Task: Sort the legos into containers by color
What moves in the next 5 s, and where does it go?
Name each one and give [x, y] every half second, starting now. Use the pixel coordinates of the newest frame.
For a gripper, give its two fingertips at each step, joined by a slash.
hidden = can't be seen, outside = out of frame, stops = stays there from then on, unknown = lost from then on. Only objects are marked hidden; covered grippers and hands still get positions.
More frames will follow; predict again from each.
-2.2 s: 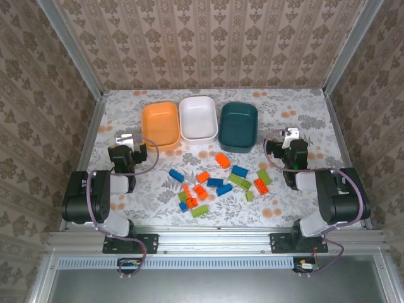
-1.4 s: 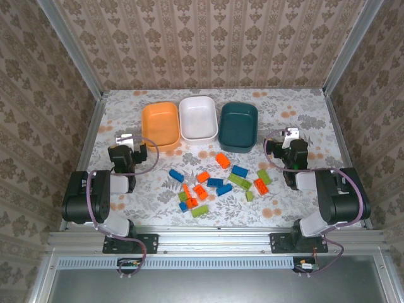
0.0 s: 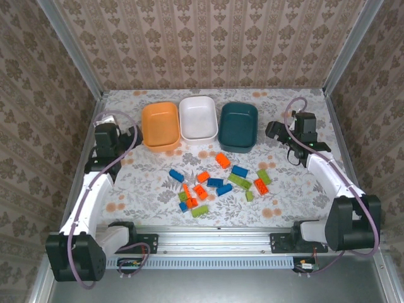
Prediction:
long green lego brick: [264, 177] [264, 177] [264, 177] [265, 177] [266, 177] [268, 177] [269, 177] [266, 159] [246, 138] [232, 134] [230, 137]
robot's left gripper: [112, 139]/[134, 130] [142, 146]/[163, 143] [152, 160]/[172, 160] [155, 161]/[176, 161] [158, 162]/[178, 162] [158, 162]/[178, 162] [159, 162]/[179, 161] [160, 161]/[180, 161] [153, 154]/[172, 150] [155, 146]/[172, 141] [160, 149]/[177, 146]
robot's right gripper: [271, 127]/[291, 135] [258, 143]/[280, 147] [253, 168]/[274, 168] [261, 174]/[278, 174] [258, 173]/[273, 174] [264, 172]/[275, 173] [265, 172]/[273, 173] [266, 157]/[273, 159] [241, 123]/[248, 124] [228, 128]/[235, 129] [225, 131]/[236, 133]

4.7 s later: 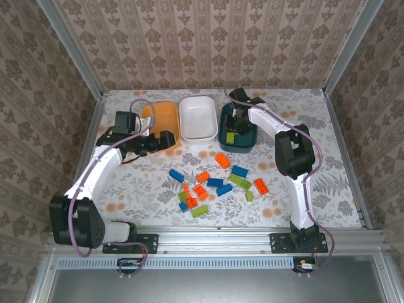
small green lego brick: [249, 196] [249, 196] [249, 196] [249, 196] [249, 196] hidden [239, 124] [238, 128] [237, 132] stops
robot's left gripper: [158, 147]/[174, 142] [162, 147]/[179, 146] [174, 150]/[190, 156] [173, 151]/[190, 157] [172, 151]/[189, 157] stops
robot's right gripper: [227, 131]/[234, 132] [227, 127]/[241, 129] [243, 168]/[259, 167] [243, 194]/[256, 193] [246, 196]/[254, 195] [248, 189]/[253, 188] [238, 129]/[243, 130] [237, 126]/[242, 126] [232, 123]/[243, 125] [247, 136]/[264, 138] [257, 184]/[275, 185]

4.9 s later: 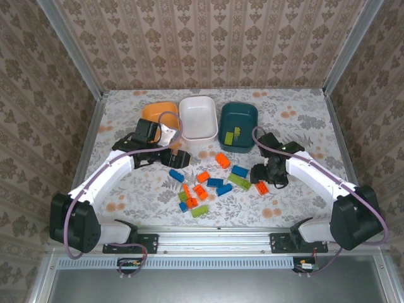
orange lego brick: [261, 186] [261, 186] [263, 187] [261, 176] [240, 141] [209, 119] [194, 120] [189, 122] stops
robot's left gripper: [171, 154]/[188, 160] [171, 154]/[188, 160] [172, 154]/[189, 160] [172, 154]/[189, 160] [166, 150]/[185, 157] [151, 143]/[172, 148] [149, 141]/[170, 145] [150, 141]/[170, 145] [150, 141]/[170, 145] [153, 143]/[173, 147] [158, 144]/[176, 148]
robot's right gripper: [256, 181]/[274, 181] [256, 186]/[271, 186] [256, 188]/[268, 189] [260, 188]/[267, 188] [236, 135]/[242, 136] [204, 121]/[209, 122] [195, 114]/[205, 116] [207, 138]/[222, 136] [216, 163]/[230, 159] [217, 165]/[230, 161] [221, 166]/[228, 163]

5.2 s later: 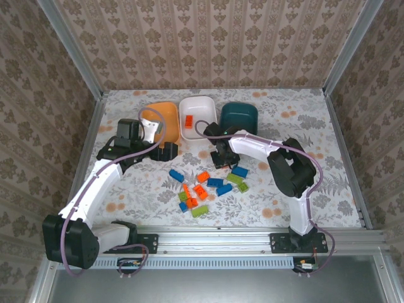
orange lego brick: [223, 161] hidden [201, 112] [201, 114] [196, 119] stops
blue lego brick: [177, 175] [177, 175] [177, 175] [177, 175] [177, 175] [177, 175] [177, 175] [177, 175] [176, 177] [176, 175] [169, 167]
robot's left gripper: [158, 144]/[177, 149] [158, 145]/[177, 149] [158, 145]/[176, 149] [157, 146]/[176, 149] [158, 146]/[177, 150] [162, 149]/[180, 154] [158, 164]/[174, 159] [164, 177]/[178, 169] [170, 179]/[181, 174] [176, 175]/[180, 173] [170, 170]/[174, 168]
robot's right gripper: [221, 165]/[227, 163] [210, 144]/[217, 143] [198, 114]/[205, 115] [198, 113]/[206, 116] [198, 112]/[210, 114] [231, 155]/[246, 155] [238, 167]/[253, 166] [239, 171]/[254, 171] [238, 172]/[252, 172] [232, 171]/[251, 173] [232, 166]/[250, 170]

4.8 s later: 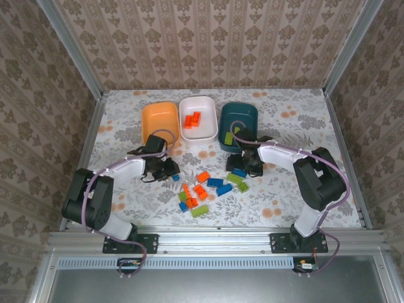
blue lego brick: [174, 174] [161, 157] [153, 128] [157, 124] [158, 133] stops
blue lego brick: [239, 172] [241, 172] [244, 172] [246, 173] [247, 174] [216, 147] [182, 130] [169, 131] [169, 139] stops
robot's left gripper: [174, 174]/[177, 172] [161, 156]/[164, 155] [151, 127]/[155, 125] [155, 124]/[159, 123] [153, 130]/[162, 128] [144, 118]/[157, 114] [138, 148]/[152, 143] [143, 169]/[158, 165] [142, 169]/[157, 165] [162, 176]/[177, 175] [171, 180]/[186, 179]
robot's right gripper: [231, 169]/[251, 173] [235, 167]/[251, 170] [239, 167]/[252, 169] [239, 168]/[256, 170] [242, 168]/[255, 170] [223, 144]/[235, 147] [173, 122]/[184, 125] [159, 116]/[171, 120] [163, 116]/[177, 119] [225, 163]/[242, 161] [238, 187]/[253, 185]

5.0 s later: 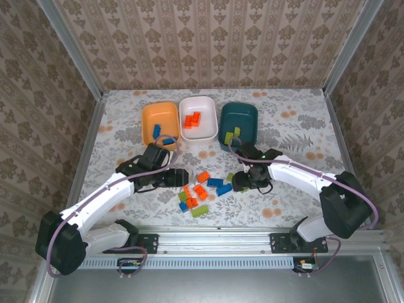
small green lego brick: [243, 187] [243, 187] [244, 187] [245, 187] [245, 187] [245, 187] [246, 187] [242, 153] [234, 124] stops
robot's left gripper: [171, 180]/[186, 179] [171, 180]/[185, 179] [167, 181]/[181, 179] [166, 182]/[181, 180] [164, 185]/[179, 183] [168, 185]/[182, 183] [168, 185]/[182, 183] [168, 185]/[183, 183] [168, 187]/[182, 185] [166, 188]/[181, 187] [171, 189]/[185, 188]
robot's right gripper: [238, 187]/[253, 185] [238, 187]/[251, 184] [240, 185]/[249, 183] [237, 138]/[246, 138] [232, 136]/[245, 137] [242, 186]/[257, 184] [242, 186]/[249, 185] [240, 154]/[246, 154] [230, 121]/[236, 121] [225, 117]/[238, 118] [232, 161]/[246, 160]

